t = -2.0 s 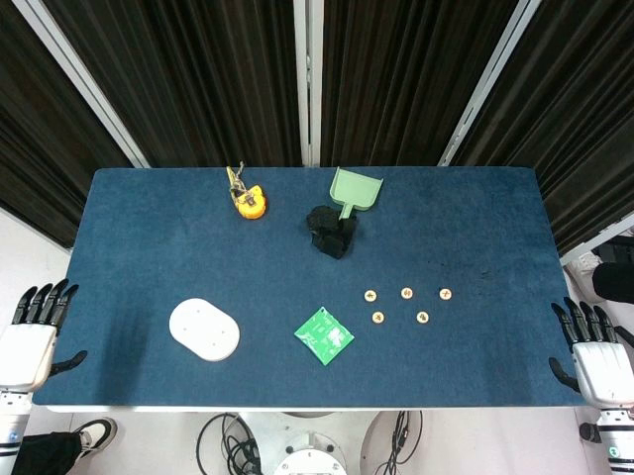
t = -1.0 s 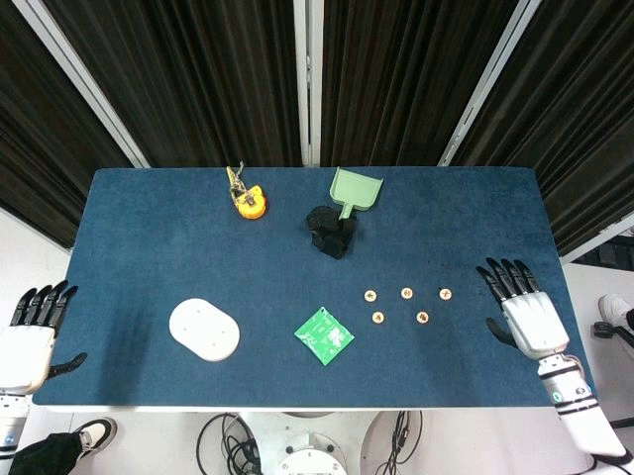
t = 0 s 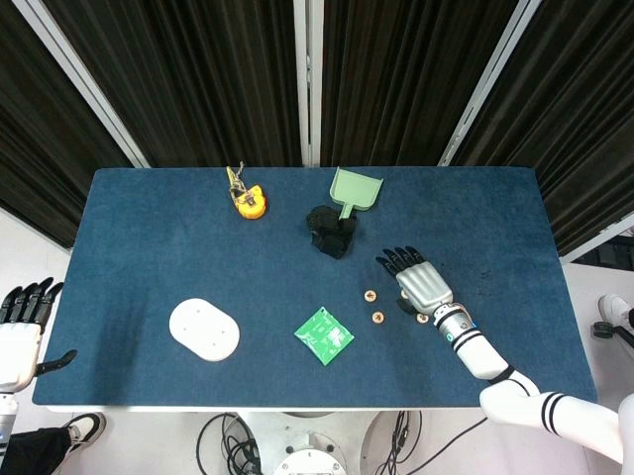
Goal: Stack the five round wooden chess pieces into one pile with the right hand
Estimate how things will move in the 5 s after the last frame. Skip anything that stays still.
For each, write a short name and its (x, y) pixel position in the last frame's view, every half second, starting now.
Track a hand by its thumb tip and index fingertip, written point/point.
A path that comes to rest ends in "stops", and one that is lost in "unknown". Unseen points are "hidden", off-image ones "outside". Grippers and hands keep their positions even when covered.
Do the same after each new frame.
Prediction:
round wooden chess piece: (371, 296) (371, 296) (371, 296) (371, 297) (377, 291) (408, 288) (413, 290) (408, 292) (408, 291) (407, 292) hidden
left robot hand: (76, 351)/(62, 283) (72, 350)/(56, 282) (71, 351)/(54, 282) (70, 351)/(53, 282) (70, 352)/(53, 283) (73, 352)/(57, 284) (73, 352)/(58, 284) (73, 353)/(58, 285) (73, 353)/(58, 285) (71, 353)/(55, 284) (64, 353)/(47, 284)
right robot hand: (398, 300)/(376, 258) (382, 307)/(362, 277) (377, 306)/(361, 285) (375, 303)/(365, 288) (381, 298)/(373, 284) (413, 295)/(404, 280) (417, 297)/(409, 283) (413, 299)/(405, 285) (410, 300)/(400, 283) (402, 308)/(388, 288) (391, 329)/(375, 305)

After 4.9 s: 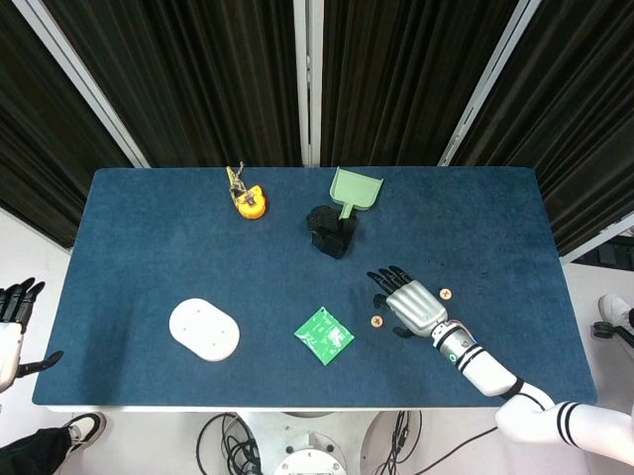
round wooden chess piece: (376, 322) (376, 322) (375, 320) (377, 317) (386, 306) (402, 294) (411, 289) stops
left robot hand: (62, 352)/(45, 283) (69, 358)/(54, 287) (69, 359)/(55, 288) stops
right robot hand: (393, 330)/(376, 305) (384, 329)/(369, 306) (381, 327)/(372, 312) (383, 324)/(374, 309) (392, 312)/(383, 298) (408, 301)/(399, 286) (416, 296)/(408, 281) (415, 296)/(407, 281) (414, 296)/(405, 280) (421, 293)/(411, 277) (430, 292)/(416, 281)

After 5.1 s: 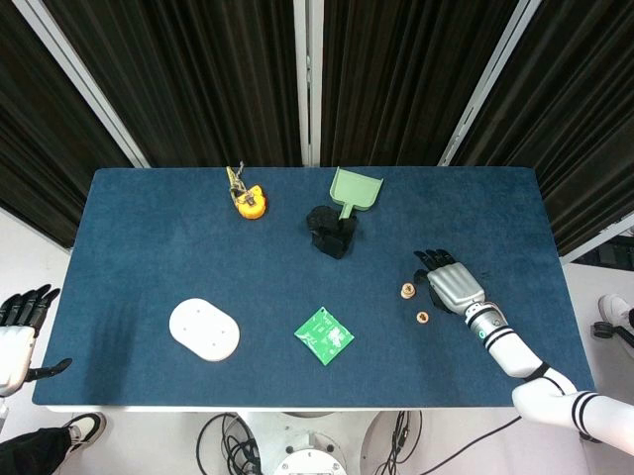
right robot hand: (431, 293)/(416, 283) (425, 292)/(409, 282) (423, 293)/(407, 282) (422, 294)/(406, 284) (427, 293)/(411, 283) (427, 295)/(411, 285) (427, 294)/(411, 284) (422, 294)/(405, 282) (415, 301)/(398, 290) (416, 301)/(399, 291) (419, 305)/(401, 291)

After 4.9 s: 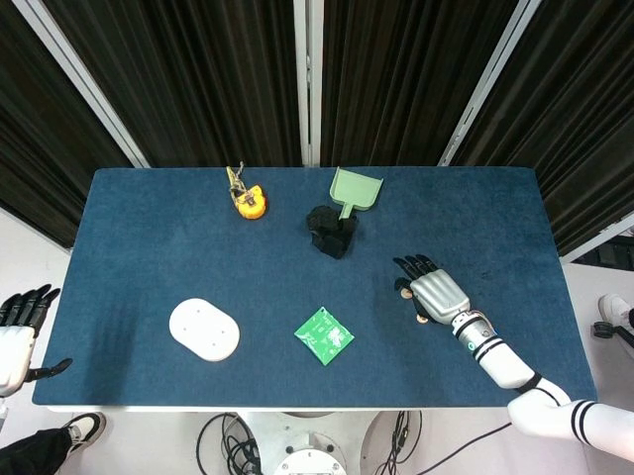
round wooden chess piece: (422, 318) (422, 318) (422, 318) (422, 318) (423, 318) (422, 311) (419, 299) (415, 291) stops
right robot hand: (415, 301)/(397, 289) (435, 322)/(418, 298) (437, 332)/(424, 308) (431, 326)/(421, 310) (428, 324)/(419, 311) (427, 318)/(418, 304) (424, 306)/(415, 291) (420, 298)/(411, 283) (417, 298)/(408, 283) stops

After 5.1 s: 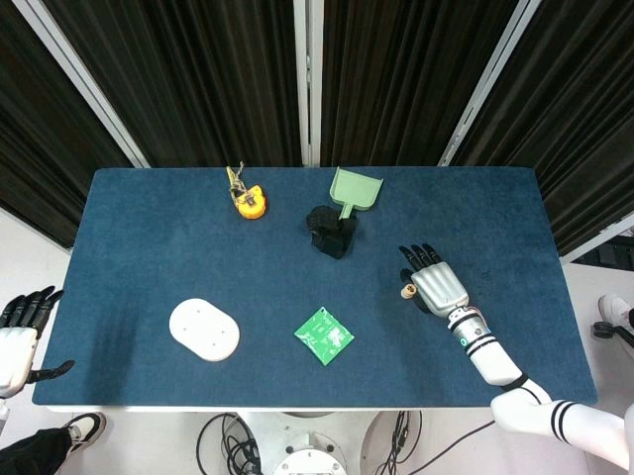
round wooden chess piece: hidden hidden (445, 294) (445, 294) (446, 296) (443, 291) (424, 286) (416, 287) (414, 288) stops
right robot hand: (414, 298)/(404, 281) (434, 296)/(422, 275) (451, 303)/(441, 281) (449, 305)/(441, 286) (450, 304)/(442, 288) (447, 299)/(440, 283) (428, 294)/(422, 278) (420, 294)/(412, 279) (418, 295)/(410, 280) stops

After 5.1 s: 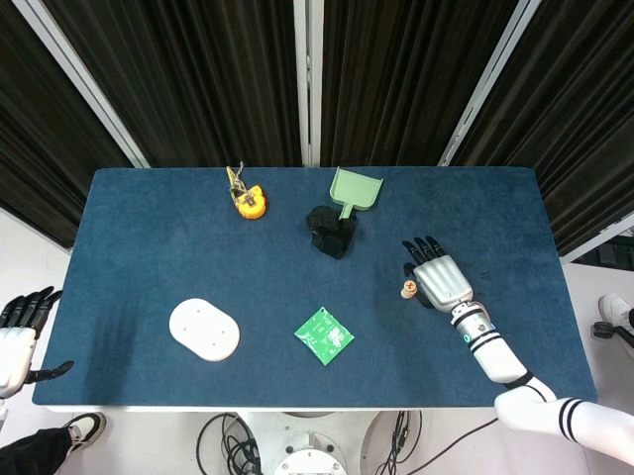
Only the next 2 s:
right robot hand: (417, 294)/(406, 275) (420, 295)/(401, 270) (420, 297)/(400, 277) (422, 295)/(405, 281) (430, 290)/(410, 263)

